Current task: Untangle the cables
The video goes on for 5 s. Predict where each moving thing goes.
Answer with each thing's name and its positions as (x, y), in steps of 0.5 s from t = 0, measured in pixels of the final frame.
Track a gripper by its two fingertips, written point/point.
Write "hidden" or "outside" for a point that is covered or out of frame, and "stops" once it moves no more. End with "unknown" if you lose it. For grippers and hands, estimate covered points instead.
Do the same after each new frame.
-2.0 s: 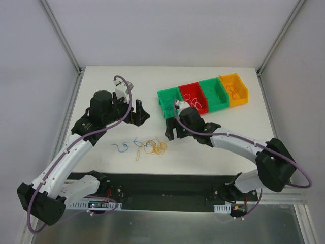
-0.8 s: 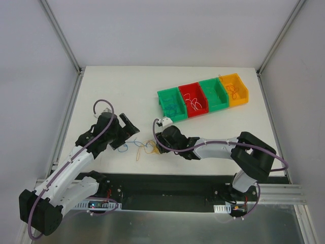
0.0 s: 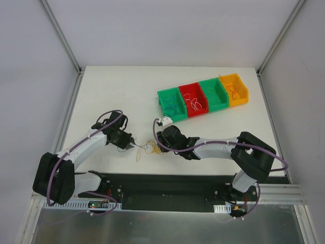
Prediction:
blue cable: (132, 147) (116, 132) (51, 112) (124, 111) (177, 122) (187, 131) (187, 131) (188, 134) (189, 133) (191, 132) (201, 128)
long yellow cable: (150, 148) (154, 147) (141, 145) stops
short yellow cable: (158, 147) (167, 145) (174, 139) (167, 141) stops
robot's left gripper: (133, 146)/(134, 144) (108, 125)/(109, 125) (64, 109)/(64, 109) (130, 105)/(130, 105) (183, 113)/(184, 113) (189, 128)/(190, 128) (189, 128)/(189, 128) (190, 130)/(190, 130) (191, 130)/(191, 130) (191, 131)/(191, 131) (176, 119)/(184, 119)
robot's right gripper: (158, 144)/(161, 143) (172, 140)/(172, 140) (181, 137)/(181, 137) (164, 142)/(177, 137) (183, 149)/(198, 144) (188, 155)/(202, 149) (178, 150)/(188, 145) (180, 146)/(187, 144) (184, 143)/(184, 143) (191, 138)/(191, 138) (199, 128)/(199, 128)

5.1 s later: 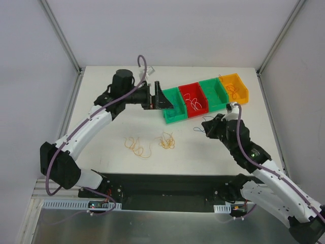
blue cable: (204, 126) (192, 115) (175, 103) (172, 102) (182, 96) (187, 98) (184, 104) (183, 104) (182, 104) stops
green bin: (172, 105) (172, 105) (176, 104) (184, 102) (187, 102) (186, 102) (183, 102) (183, 102) (183, 102) (181, 100) (181, 100)
red bin: (193, 100) (193, 100) (197, 99) (206, 96) (208, 95) (207, 96) (205, 96) stops
green bin: (214, 95) (214, 95) (217, 93) (226, 91) (228, 90) (227, 91) (225, 92) stops
yellow bin: (234, 90) (234, 90) (237, 89) (245, 86) (247, 85) (246, 86) (244, 87) stops
robot's left gripper: (165, 107)/(174, 107) (153, 99)/(164, 97) (151, 98)/(161, 95) stops
robot's right gripper: (203, 123)/(203, 123) (190, 108)/(190, 108) (165, 100)/(165, 100) (170, 104)/(170, 104) (173, 95)/(173, 95) (181, 103)/(181, 103) (177, 105)/(179, 106) (183, 108)/(191, 108) (184, 113)/(186, 113) (183, 111)/(183, 111) (179, 98)/(180, 98)

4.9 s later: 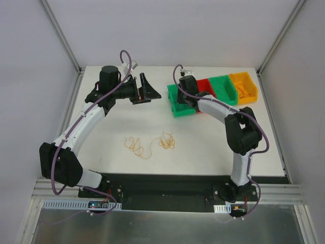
long yellow cable: (141, 145) (141, 145) (141, 145) (142, 146) (147, 138) (144, 100) (144, 121) (158, 122) (150, 128) (154, 121) (150, 118)
short yellow cable: (167, 141) (167, 141) (167, 141) (166, 141) (171, 139) (175, 138) (175, 137) (175, 137) (175, 137) hidden hidden
robot's left gripper: (152, 99)/(161, 95) (155, 101)/(163, 98) (149, 139)/(160, 138) (154, 144)/(156, 144) (154, 119)/(154, 119) (132, 74)/(132, 74) (147, 94)/(147, 94) (153, 100)/(153, 100) (150, 99)/(150, 99) (148, 98)/(148, 98) (144, 96)/(144, 96)
robot's right gripper: (179, 98)/(179, 98) (184, 109)/(193, 109) (174, 138)/(184, 136) (165, 141)/(173, 140) (172, 139)/(172, 139) (175, 138)/(177, 138) (169, 137)/(182, 134) (167, 135)/(180, 129) (149, 137)/(160, 132) (146, 136)/(158, 131) (149, 136)/(161, 132)

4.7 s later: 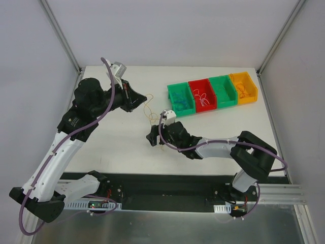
long yellow cable: (153, 120) (147, 117) (139, 114) (149, 119) (176, 133) (196, 145) (206, 151) (203, 146) (205, 147) (207, 148) (208, 148)
robot's left gripper: (147, 97)/(147, 97) (138, 93)/(139, 93) (124, 87)/(125, 87) (139, 93)/(139, 93) (178, 120)/(178, 120) (211, 139)/(211, 139) (186, 123)/(199, 122) (164, 103)/(177, 108) (161, 106)/(175, 111) (163, 107)/(175, 112) (164, 109)/(176, 113)
robot's right gripper: (147, 136)/(159, 131) (152, 139)/(162, 136) (158, 138)/(158, 138) (162, 134)/(162, 134) (186, 137)/(186, 137) (215, 148)/(215, 148) (214, 150)/(214, 150) (208, 154)/(209, 154) (202, 149)/(212, 151) (203, 143)/(220, 150) (209, 150)/(224, 161)

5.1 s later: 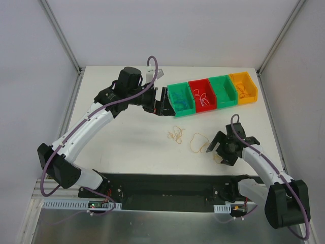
blue cable: (181, 102) (181, 102) (181, 102) (181, 102) (181, 102) (181, 102) (181, 102) (177, 102) (176, 102) (172, 102) (171, 103)
long yellow cable: (208, 148) (209, 146) (208, 150) (203, 126) (207, 93) (216, 91) (218, 89) (220, 94) (221, 95) (217, 94) (215, 94)
short yellow cable: (176, 135) (176, 135) (176, 135) (176, 135) (176, 135) (176, 135) (176, 135) (176, 135) (176, 135) (176, 135) (187, 121)
green bin: (181, 100) (181, 100) (181, 100) (181, 100) (181, 100) (181, 100) (181, 100) (178, 100) (177, 100) (173, 101) (172, 101)
red bin: (203, 96) (203, 96) (203, 96) (203, 96) (203, 96) (203, 96) (203, 96) (199, 96) (198, 96) (195, 97) (193, 97)
green bin: (223, 91) (223, 91) (223, 91) (223, 91) (223, 91) (223, 91) (223, 91) (220, 93) (219, 93) (216, 94) (215, 94)
yellow bin: (243, 88) (243, 88) (243, 88) (243, 88) (243, 88) (243, 88) (243, 88) (241, 89) (240, 90) (237, 91) (236, 91)
robot's left gripper: (164, 109)/(176, 113) (163, 108)/(176, 112) (163, 108)/(175, 112) (162, 107)/(174, 111) (159, 104)/(171, 107) (157, 104)/(169, 105) (158, 105)/(169, 105) (158, 105)/(169, 105) (158, 120)/(173, 123) (153, 125)/(168, 127) (137, 95)/(154, 99)
robot's right gripper: (207, 151)/(221, 161) (203, 146)/(217, 153) (212, 149)/(212, 149) (216, 117)/(216, 117) (217, 83)/(217, 83) (228, 83)/(228, 83) (235, 74)/(235, 74) (218, 92)/(218, 92) (215, 85)/(223, 86) (185, 119)/(202, 118) (173, 138)/(185, 137)

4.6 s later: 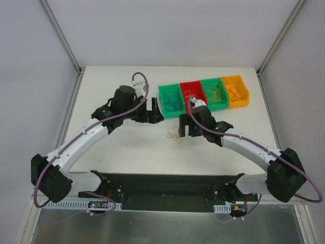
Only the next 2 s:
short yellow cable: (176, 135) (191, 116) (206, 97) (215, 82) (216, 95)
robot's left gripper: (148, 116)/(164, 118) (136, 100)/(152, 104) (135, 103)/(151, 108) stops
robot's right gripper: (180, 130)/(196, 129) (175, 135)/(181, 134) (192, 110)/(192, 110) (218, 74)/(218, 74) (208, 84)/(223, 86)

